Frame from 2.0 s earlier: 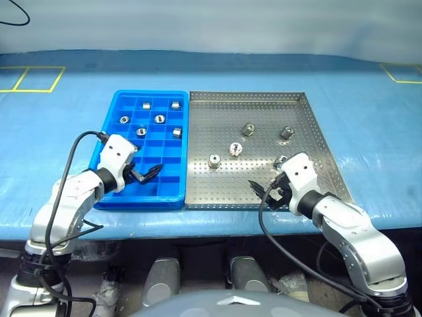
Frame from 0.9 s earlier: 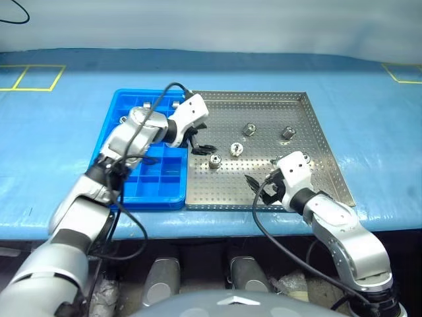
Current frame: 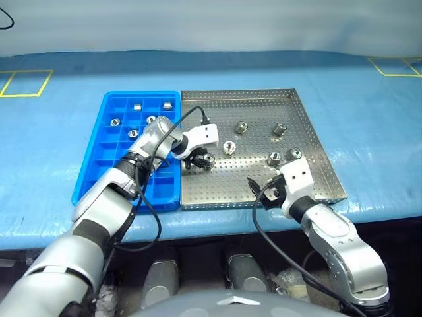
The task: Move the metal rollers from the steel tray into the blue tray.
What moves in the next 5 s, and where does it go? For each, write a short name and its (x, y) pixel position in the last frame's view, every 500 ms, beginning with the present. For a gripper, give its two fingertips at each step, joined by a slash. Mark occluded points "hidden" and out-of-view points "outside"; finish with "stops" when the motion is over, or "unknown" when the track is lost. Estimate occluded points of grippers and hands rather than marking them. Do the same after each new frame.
metal roller: (208, 160) (160, 122) (116, 135) (126, 135) hidden hidden hidden hidden hidden hidden hidden
metal roller: (229, 148) (232, 149) (245, 151) (239, 149) (236, 149) (235, 149) (235, 149) (236, 149) (235, 149) (235, 149) (238, 149)
metal roller: (274, 158) (278, 160) (289, 165) (283, 163) (281, 161) (280, 161) (279, 161) (281, 162) (280, 161) (280, 161) (283, 162)
metal roller: (241, 127) (245, 128) (258, 131) (251, 130) (249, 129) (247, 129) (247, 129) (249, 129) (247, 129) (247, 129) (252, 129)
metal roller: (293, 155) (297, 157) (310, 163) (303, 159) (301, 158) (300, 158) (299, 157) (301, 158) (300, 157) (300, 157) (304, 160)
metal roller: (280, 129) (284, 131) (297, 137) (290, 134) (287, 133) (286, 132) (286, 132) (288, 133) (286, 132) (286, 132) (291, 134)
left gripper: (208, 155)/(211, 166) (153, 122)/(166, 129) (111, 133)/(123, 137) (120, 132)/(138, 138) (117, 128)/(150, 135) (142, 109)/(177, 120) (131, 120)/(162, 126) (117, 125)/(144, 131) (125, 115)/(149, 123) (116, 123)/(139, 131) (130, 118)/(157, 126)
right gripper: (247, 177)/(276, 166) (222, 172)/(249, 157) (194, 175)/(216, 155) (201, 177)/(223, 158) (204, 176)/(228, 158) (205, 174)/(229, 157) (209, 172)/(235, 157) stops

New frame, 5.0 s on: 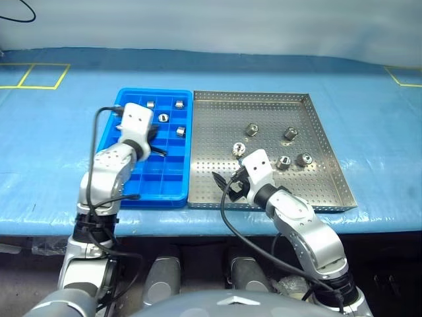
metal roller: hidden (113, 152) (106, 155) (106, 155) (105, 156) hidden (125, 147) hidden (114, 151) (97, 161) (78, 172)
metal roller: (239, 149) (232, 149) (227, 147) (226, 147) (193, 128) (150, 126) (131, 153) (135, 162) hidden hidden (97, 187)
metal roller: (284, 162) (277, 160) (271, 157) (271, 157) (271, 157) (276, 159) (286, 164) (285, 163) (280, 161) hidden (246, 149)
metal roller: (252, 129) (245, 128) (239, 127) (239, 127) (238, 126) (243, 128) (254, 130) (253, 130) (247, 128) (230, 126) (213, 124)
metal roller: (304, 160) (298, 156) (291, 153) (291, 153) (290, 153) (296, 156) (306, 161) (306, 161) (300, 157) (283, 150) (265, 144)
metal roller: (291, 134) (284, 131) (276, 128) (276, 128) (276, 128) (282, 130) (293, 135) (292, 135) (286, 132) (267, 126) (249, 121)
left gripper: (131, 118)/(158, 125) (220, 134)/(226, 143) (224, 141)/(231, 156) (224, 142)/(231, 154) (189, 127)/(199, 134) (144, 126)/(157, 130) (124, 154)/(138, 156) (117, 156)/(148, 159) (179, 110)/(207, 122) (220, 118)/(241, 134) (246, 135)/(259, 154)
right gripper: (212, 172)/(237, 158) (229, 178)/(256, 167) (235, 178)/(264, 168) (235, 176)/(263, 166) (227, 174)/(255, 163) (212, 173)/(237, 159) (194, 177)/(216, 159) (195, 177)/(217, 159) (217, 171)/(243, 158) (233, 174)/(262, 165) (250, 180)/(281, 174)

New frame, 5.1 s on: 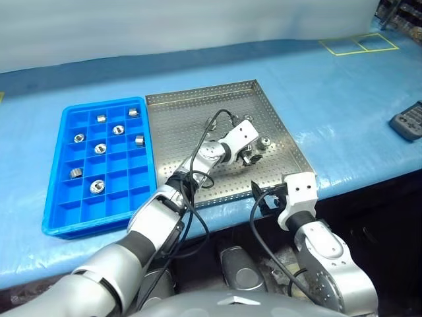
metal roller: (76, 173) (66, 180) (73, 176) (106, 156) (127, 146) (130, 145) (124, 147) (117, 150) stops
metal roller: (97, 187) (89, 193) (89, 193) hidden (142, 163) (144, 162) (139, 164) (133, 167) stops
metal roller: (246, 149) (239, 146) (226, 131) (161, 132) (116, 164) (117, 176) (112, 186) (105, 190) stops
metal roller: (210, 124) (202, 124) (209, 125) (239, 127) (258, 131) (261, 132) (256, 131) (250, 129) (249, 129) (240, 124) (213, 120)
metal roller: (263, 143) (255, 141) (262, 143) (291, 154) (311, 163) (313, 165) (309, 162) (303, 158) stops
metal roller: (247, 121) (238, 120) hidden (277, 129) (298, 137) (301, 138) (296, 136) (289, 133) stops
left gripper: (249, 137)/(262, 157) (239, 141)/(250, 152) (223, 127)/(237, 133) (156, 127)/(174, 131) (110, 160)/(129, 161) (107, 167)/(125, 167) (145, 165)/(173, 174) (204, 165)/(229, 185) (226, 167)/(250, 191) (217, 164)/(242, 186) (196, 162)/(222, 180)
right gripper: (252, 180)/(284, 176) (253, 178)/(285, 174) (241, 171)/(272, 164) (194, 164)/(217, 145) (171, 176)/(190, 152) (166, 178)/(184, 153) (197, 156)/(216, 141) (232, 128)/(254, 125) (242, 120)/(260, 122) (233, 121)/(248, 121) (208, 121)/(221, 117)

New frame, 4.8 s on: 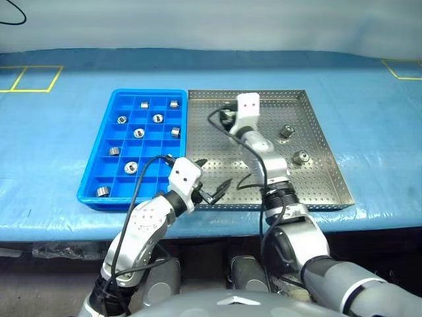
metal roller: (115, 151) (126, 147) (134, 143) (141, 141) (148, 138) (140, 141) (133, 143) (111, 153) (109, 153) (108, 154) (120, 148)
metal roller: (131, 168) (140, 164) (148, 161) (154, 159) (161, 157) (154, 159) (147, 161) (128, 169) (126, 169) (126, 170) (135, 165)
metal roller: (103, 192) (113, 185) (117, 182) hidden hidden hidden (119, 182) (100, 193) (99, 194) (99, 194) (104, 190)
metal roller: (227, 116) (193, 127) (179, 132) (181, 129) (182, 126) (176, 137) (168, 147) (149, 152) (148, 151) (146, 150) (157, 148)
metal roller: (301, 157) (311, 163) (319, 169) (328, 174) (337, 179) (328, 173) (320, 167) (297, 155) (294, 154) (286, 148) (217, 131)
metal roller: (287, 131) (299, 136) (307, 140) (316, 144) (326, 148) (316, 143) (307, 139) (280, 128) (281, 128) (280, 128) (291, 132)
left gripper: (207, 160)/(232, 179) (178, 165)/(206, 180) (160, 169)/(190, 180) (159, 167)/(189, 178) (158, 165)/(189, 176) (170, 162)/(199, 175) (185, 160)/(212, 175) (207, 164)/(229, 186) (211, 166)/(232, 189) (208, 164)/(231, 186) (172, 161)/(199, 177)
right gripper: (222, 115)/(235, 112) (187, 130)/(200, 124) (173, 135)/(186, 128) (174, 132)/(187, 125) (175, 130)/(189, 123) (203, 127)/(225, 121) (239, 120)/(270, 116) (279, 135)/(307, 141) (283, 148)/(303, 153) (278, 146)/(294, 148) (210, 134)/(224, 128)

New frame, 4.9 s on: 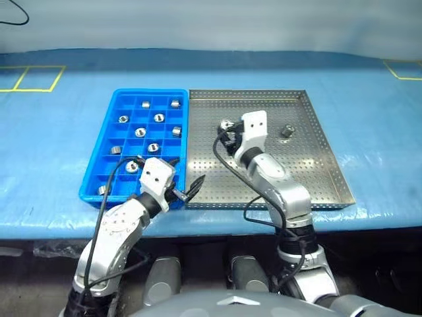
metal roller: (116, 150) (134, 143) (135, 142) (133, 144) (121, 148) (114, 151) (115, 151) (115, 151) (123, 147) (136, 142) (134, 143)
metal roller: (132, 166) (148, 160) (150, 160) (147, 161) (137, 165) (131, 167) (131, 167) (131, 167) (138, 164) (150, 160) (149, 160)
metal roller: (104, 190) hidden hidden hidden (109, 188) (103, 191) (104, 191) (104, 191) (111, 187) (123, 180) (121, 181)
metal roller: (154, 148) (171, 146) (171, 145) (168, 146) (159, 148) (153, 150) (153, 150) (153, 150) (160, 148) (172, 145) (171, 146)
metal roller: (226, 127) (178, 150) hidden hidden (175, 163) (170, 164) (170, 164) hidden hidden hidden hidden
metal roller: (288, 131) (307, 139) (309, 140) (306, 139) (294, 133) (286, 130) (286, 131) (276, 122) (228, 130) (169, 158) (165, 170)
left gripper: (179, 158)/(205, 175) (144, 171)/(173, 185) (151, 169)/(178, 184) (165, 166)/(191, 183) (196, 164)/(221, 185) (221, 164)/(243, 190) (220, 165)/(243, 190) (211, 162)/(236, 184) (182, 167)/(209, 186) (149, 181)/(178, 197) (158, 173)/(186, 191)
right gripper: (220, 129)/(234, 124) (172, 154)/(185, 145) (180, 159)/(198, 144) (211, 147)/(236, 134) (262, 123)/(290, 123) (276, 121)/(297, 125) (277, 124)/(294, 128) (269, 120)/(283, 122) (220, 132)/(235, 128) (161, 164)/(175, 153) (177, 152)/(196, 139)

